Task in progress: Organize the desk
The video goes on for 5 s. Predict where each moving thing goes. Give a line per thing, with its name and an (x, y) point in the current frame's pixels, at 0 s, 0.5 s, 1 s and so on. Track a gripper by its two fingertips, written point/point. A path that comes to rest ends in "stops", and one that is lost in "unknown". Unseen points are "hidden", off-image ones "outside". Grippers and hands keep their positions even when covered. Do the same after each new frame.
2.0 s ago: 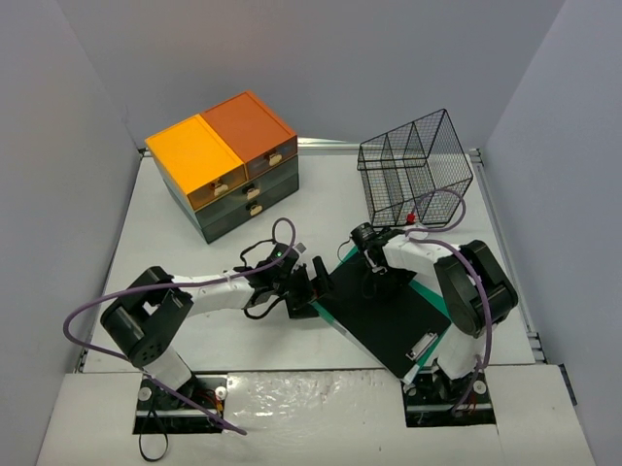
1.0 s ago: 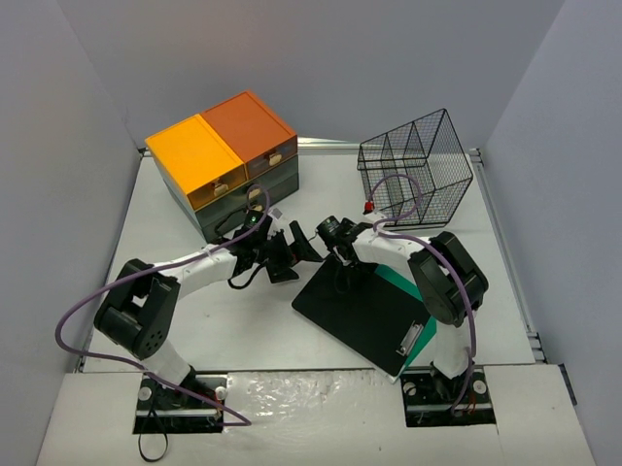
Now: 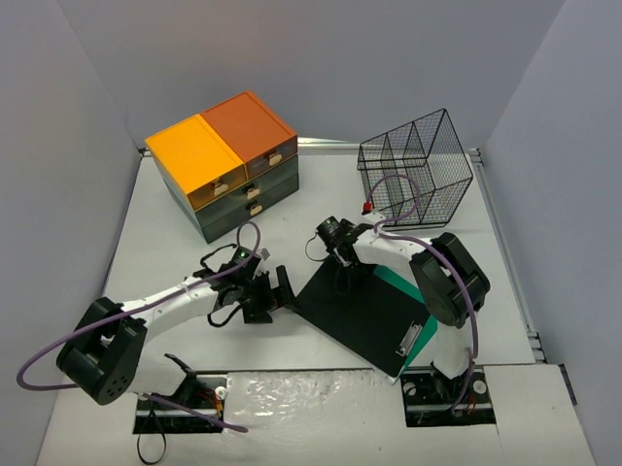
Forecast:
black clipboard: (363, 311) (362, 310) (363, 309) (363, 306) (352, 286) (344, 265) (341, 255) (326, 245) (313, 237) (314, 232) (314, 229)
robot's left gripper: (274, 318)/(300, 307) (298, 314)/(312, 303) (311, 306)/(311, 306) (310, 297)/(310, 297) (306, 286)/(306, 286) (300, 255)/(300, 255) (297, 246)/(297, 246) (278, 231)/(278, 231) (272, 232)/(272, 232) (268, 229)/(268, 229) (266, 226)/(266, 226)
robot's right gripper: (341, 253)/(365, 266) (341, 253)/(364, 267) (341, 253)/(364, 267) (342, 252)/(367, 266) (368, 228)/(394, 246) (370, 266)/(398, 281) (370, 272)/(397, 288) (375, 274)/(400, 293) (373, 268)/(390, 290) (362, 266)/(373, 287) (358, 255)/(364, 275)

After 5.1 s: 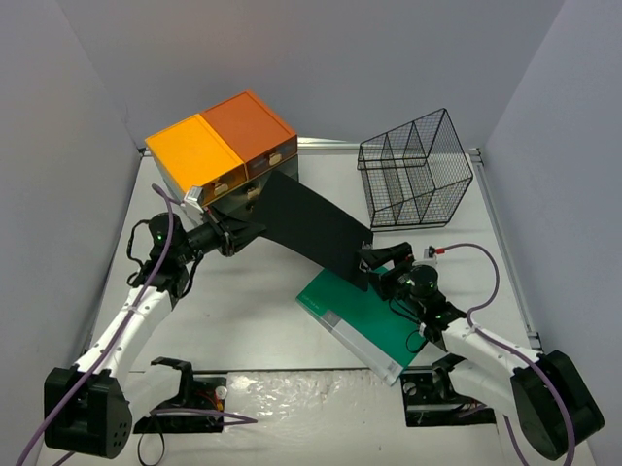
black clipboard: (314, 229) (316, 233) (317, 232) (319, 228) (323, 231) (327, 226) (349, 195) (393, 152) (437, 144) (450, 144) (441, 149)
robot's left gripper: (266, 226)/(266, 226) (266, 232)/(266, 232) (266, 232)/(266, 232) (263, 230)/(263, 230) (263, 240)/(263, 240) (264, 248)/(264, 248) (249, 260)/(260, 247) (247, 262)/(260, 248) (246, 265)/(260, 251) stops
robot's right gripper: (360, 252)/(365, 272) (367, 243)/(369, 255) (356, 240)/(358, 251) (356, 237)/(358, 242) (362, 240)/(363, 241) (364, 228)/(365, 229) (385, 197)/(386, 198) (408, 158)/(410, 159) (437, 146)/(439, 147) (454, 144)/(456, 144) (436, 155)/(438, 155)

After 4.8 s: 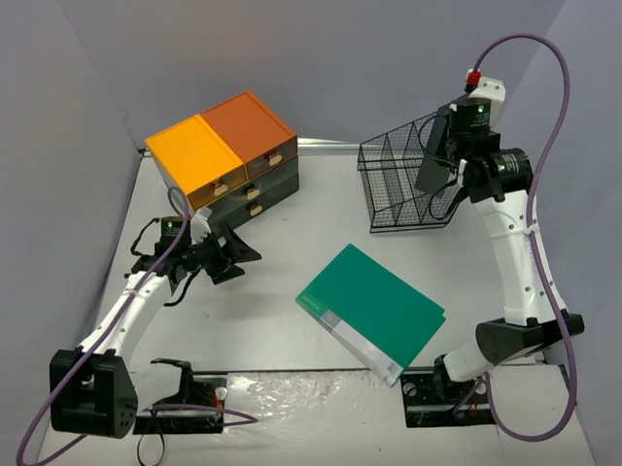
black clipboard: (446, 146) (430, 156) (419, 157) (414, 157) (415, 155) (415, 151) (418, 145) (416, 145) (414, 150) stops
robot's right gripper: (447, 146)/(449, 147) (430, 161)/(432, 162) (424, 160)/(426, 160) (416, 156)/(418, 156) (422, 156)/(424, 156) (423, 146)/(425, 146) (420, 143)/(422, 144) (420, 144)/(421, 144) (416, 143)/(422, 144) (402, 149)/(428, 153) (409, 146)/(438, 152)

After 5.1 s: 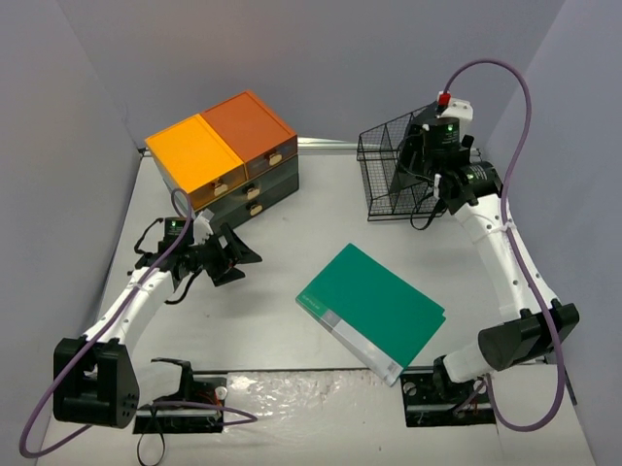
robot's left gripper: (246, 273)/(260, 259) (246, 272)/(260, 258) (246, 275)/(259, 261) (246, 276)/(259, 262) (246, 276)/(259, 262) (246, 276)/(259, 262) (246, 276)/(259, 262) (246, 277)/(260, 263) (255, 274)/(269, 261) (281, 294)/(296, 283) (291, 308)/(306, 297)
robot's right gripper: (408, 158)/(436, 164) (409, 199)/(429, 207) (397, 200)/(415, 206) (398, 182)/(406, 185) (410, 170)/(410, 170) (420, 146)/(420, 146) (415, 153)/(419, 153) (415, 138)/(451, 149) (414, 179)/(448, 195) (384, 255)/(416, 267) (383, 272)/(415, 281)

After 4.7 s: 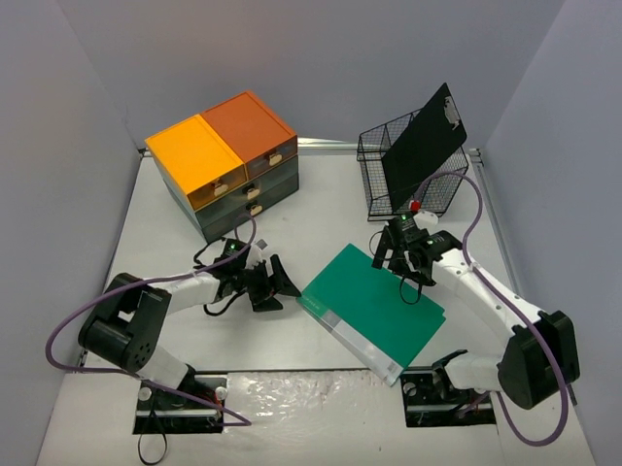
green folder: (371, 313) (371, 313) (371, 313) (371, 313) (371, 313) (373, 311) (375, 309) (375, 307) (370, 304) (359, 298) (345, 292)
robot's left gripper: (285, 305)/(300, 294) (297, 310)/(312, 300) (301, 315)/(316, 305) (302, 318)/(317, 308) (310, 323)/(326, 313) (323, 319)/(338, 309) (324, 315)/(341, 306) (322, 310)/(340, 302) (314, 301)/(333, 294) (304, 290)/(322, 281) (295, 268)/(313, 260)
robot's right gripper: (381, 266)/(413, 276) (384, 273)/(415, 281) (390, 271)/(421, 280) (392, 269)/(422, 280) (390, 266)/(419, 277) (379, 261)/(407, 273) (371, 265)/(401, 273) (366, 264)/(395, 270) (352, 254)/(380, 260) (345, 250)/(372, 256) (344, 250)/(371, 255)

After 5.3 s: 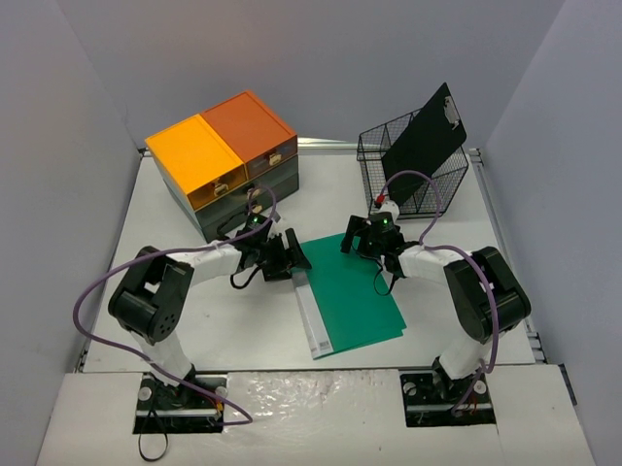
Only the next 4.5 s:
green folder: (344, 292) (345, 292) (346, 292) (349, 290) (361, 288) (349, 287) (342, 285) (342, 280) (346, 275) (348, 272)
robot's left gripper: (293, 276)/(311, 267) (294, 278)/(311, 269) (278, 299)/(296, 289) (300, 298)/(316, 286) (315, 297)/(328, 285) (301, 292)/(317, 282) (295, 286)/(312, 278) (297, 281)/(314, 272) (304, 274)/(320, 266) (305, 270)/(320, 261)
robot's right gripper: (342, 250)/(369, 255) (341, 250)/(367, 255) (336, 248)/(362, 253) (336, 246)/(361, 251) (337, 245)/(362, 250) (332, 246)/(358, 250) (328, 247)/(354, 250) (327, 246)/(353, 249) stops

